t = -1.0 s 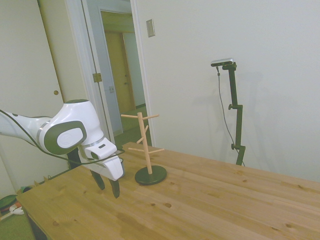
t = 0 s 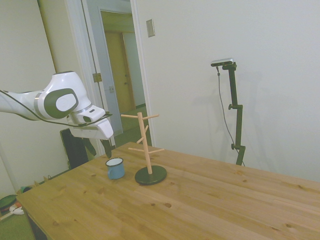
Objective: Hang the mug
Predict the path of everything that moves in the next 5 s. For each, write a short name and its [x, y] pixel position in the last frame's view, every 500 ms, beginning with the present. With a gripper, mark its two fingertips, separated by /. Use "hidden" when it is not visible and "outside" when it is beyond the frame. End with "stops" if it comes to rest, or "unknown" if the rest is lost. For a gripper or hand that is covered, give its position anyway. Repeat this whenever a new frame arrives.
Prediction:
blue mug: [115, 169] [115, 169] [115, 169] [115, 169] [115, 169] [115, 169] [115, 169] [115, 168] [115, 165] [114, 148] [112, 129]
robot gripper: [95, 155]/[110, 158] [97, 153]/[111, 155] [97, 155]/[110, 156] [99, 160]/[112, 160] [99, 164]/[112, 163] [100, 164]/[112, 163] [104, 166]/[112, 165] [106, 167]/[110, 166] [107, 164]/[110, 163] [106, 147]/[109, 146] [104, 129]/[106, 128]

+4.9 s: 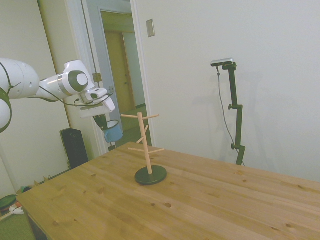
blue mug: [113, 131] [110, 119] [116, 114] [122, 109] [126, 110] [131, 110] [135, 111] [137, 112] [138, 113] [133, 124] [130, 129]
robot gripper: [104, 131]/[106, 130] [102, 119]/[105, 119] [107, 114]/[110, 113] [112, 109]/[114, 108] [117, 110]/[119, 109] [122, 110]/[124, 109] [126, 111]/[128, 110] [127, 112]/[130, 111] [128, 112]/[130, 111] [128, 113]/[134, 111] [122, 109]/[133, 107]

